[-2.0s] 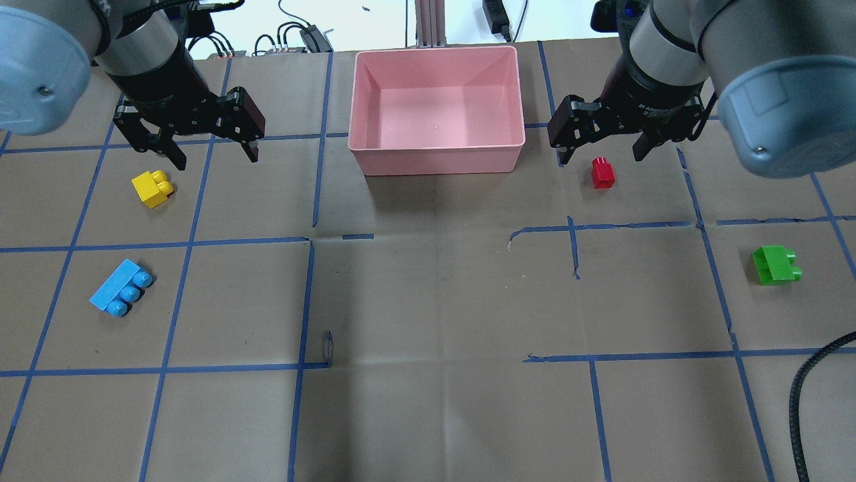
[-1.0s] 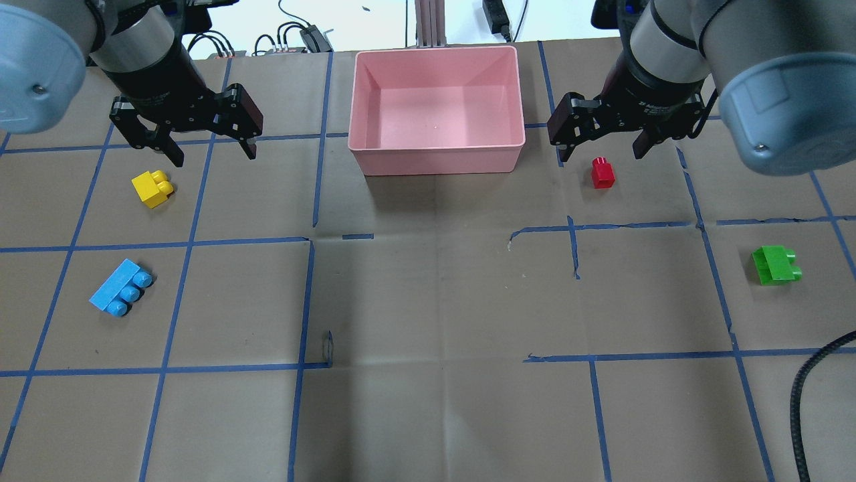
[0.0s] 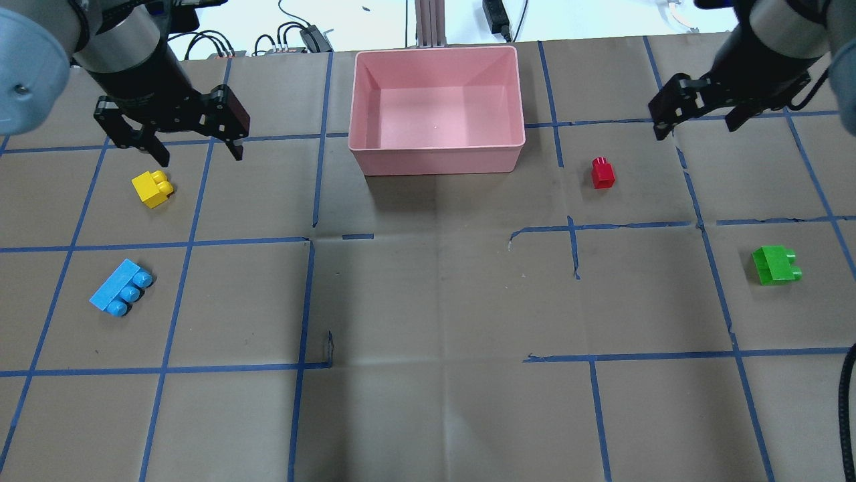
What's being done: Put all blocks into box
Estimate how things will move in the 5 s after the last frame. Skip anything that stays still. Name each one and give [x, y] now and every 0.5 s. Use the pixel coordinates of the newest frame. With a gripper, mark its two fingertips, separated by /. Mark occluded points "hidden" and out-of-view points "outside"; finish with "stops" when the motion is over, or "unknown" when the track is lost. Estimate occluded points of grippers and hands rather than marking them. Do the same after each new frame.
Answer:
green block: [776, 265] [776, 265] [776, 265] [776, 265] [776, 265] [776, 265] [776, 265] [776, 265] [778, 267] [781, 269] [790, 239]
robot's left gripper: [171, 161]/[237, 154] [61, 184]/[125, 182] outside/[43, 227] [23, 217]/[54, 243] [76, 232]/[96, 261] [103, 239]/[126, 267] [120, 251]/[145, 277] [121, 263]/[147, 289] [116, 274]/[142, 299] [119, 271]/[143, 295] [119, 270]/[136, 287]
robot's right gripper: [656, 135]/[722, 128] [723, 151]/[787, 143] [744, 175]/[802, 166] [769, 203]/[825, 201] [761, 233]/[814, 233] [762, 245]/[814, 246] [757, 250]/[808, 251] [755, 256]/[805, 258] [756, 259]/[804, 261] [765, 268]/[799, 268] [781, 241]/[816, 241]

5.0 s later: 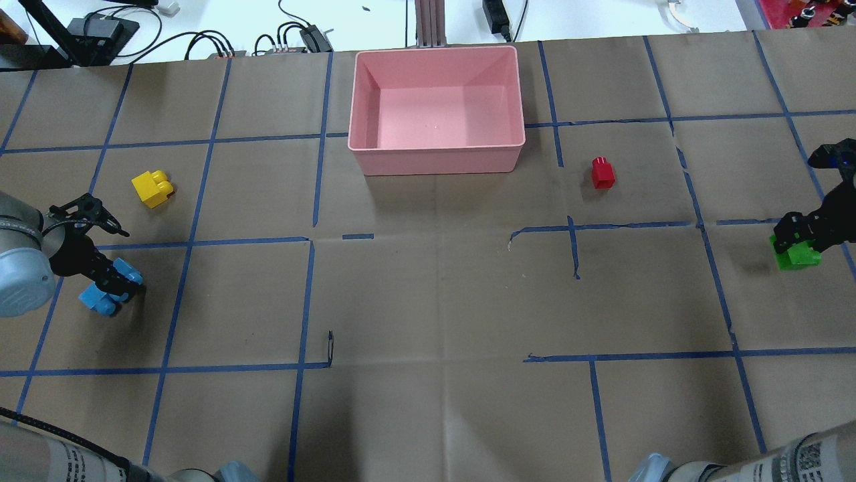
blue block: [111, 287] [71, 248] [34, 185] [52, 157] [136, 118] [228, 71] [329, 69] [382, 89] [406, 106] [408, 126] [409, 131]
green block: [796, 252] [738, 126] [619, 32] [496, 36] [461, 66] [447, 118] stops
robot's left gripper: [120, 271]/[137, 287] [90, 243]/[108, 261] [44, 169]/[64, 186] [62, 137]/[89, 149] [138, 104]/[168, 107] [231, 57]/[262, 53] [318, 59]/[349, 52] [369, 84]/[399, 78] [391, 94]/[421, 91] [387, 85]/[421, 82] [350, 65]/[397, 59]
robot's right gripper: [779, 247]/[813, 247] [748, 130]/[781, 125] [601, 30]/[630, 18] [475, 34]/[503, 27] [444, 68]/[473, 62] [444, 64]/[487, 55] [537, 33]/[585, 23] [589, 76]/[638, 67] [588, 130]/[635, 124] [585, 162]/[632, 159] [585, 175]/[630, 174]

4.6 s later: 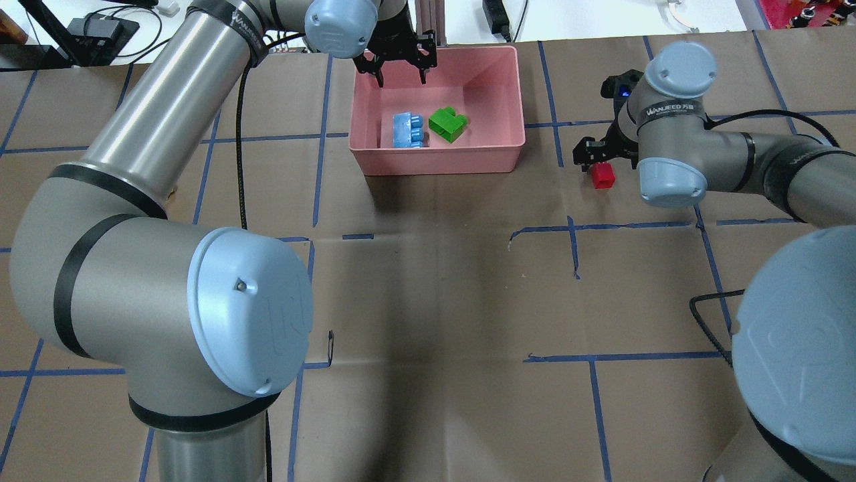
yellow block: [152, 189] [152, 189] [152, 189] [152, 189] [152, 189] [152, 189] [152, 189] [152, 189] [143, 180] [130, 163] [110, 103]
red block: [603, 173] [603, 173] [603, 173] [604, 174] [609, 160] [583, 74] [481, 66] [453, 55] [446, 72] [441, 94] [441, 94]
robot's left gripper: [382, 82]/[420, 79] [332, 58]/[379, 51] [204, 51]/[252, 43] [98, 88]/[144, 76] [94, 149]/[138, 127] [106, 171]/[146, 146] [127, 189]/[164, 164] [138, 199]/[173, 174] [144, 197]/[168, 181] [125, 174]/[150, 158] [101, 111]/[131, 96]
robot's right gripper: [586, 166]/[632, 165] [585, 176]/[630, 174] [585, 178]/[627, 176] [596, 182]/[612, 182] [607, 138]/[624, 137] [579, 74]/[598, 73] [465, 71]/[482, 72] [433, 53]/[456, 55] [423, 43]/[469, 47] [444, 42]/[491, 45] [510, 50]/[563, 45]

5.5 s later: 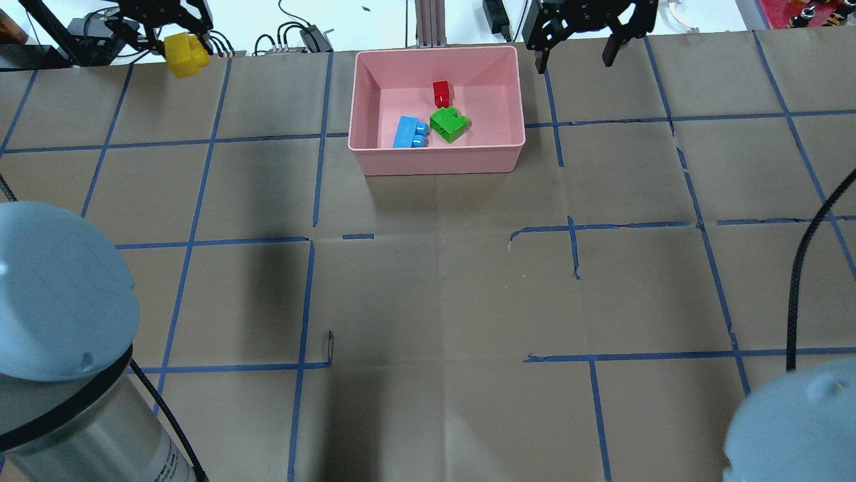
yellow block: [186, 54] [296, 67] [371, 92] [386, 92] stops
robot's left gripper: [177, 64]/[210, 54] [299, 76]/[330, 71] [366, 98]/[395, 96] [376, 82]/[414, 79] [352, 63]/[398, 60] [285, 43]/[341, 41] [216, 104]/[278, 103] [200, 163]/[260, 159] [204, 160]/[264, 157] stops
robot's right gripper: [541, 72]/[602, 66] [577, 141]/[647, 135] [586, 208]/[658, 201] [588, 195]/[660, 192] [587, 193]/[660, 194] stops

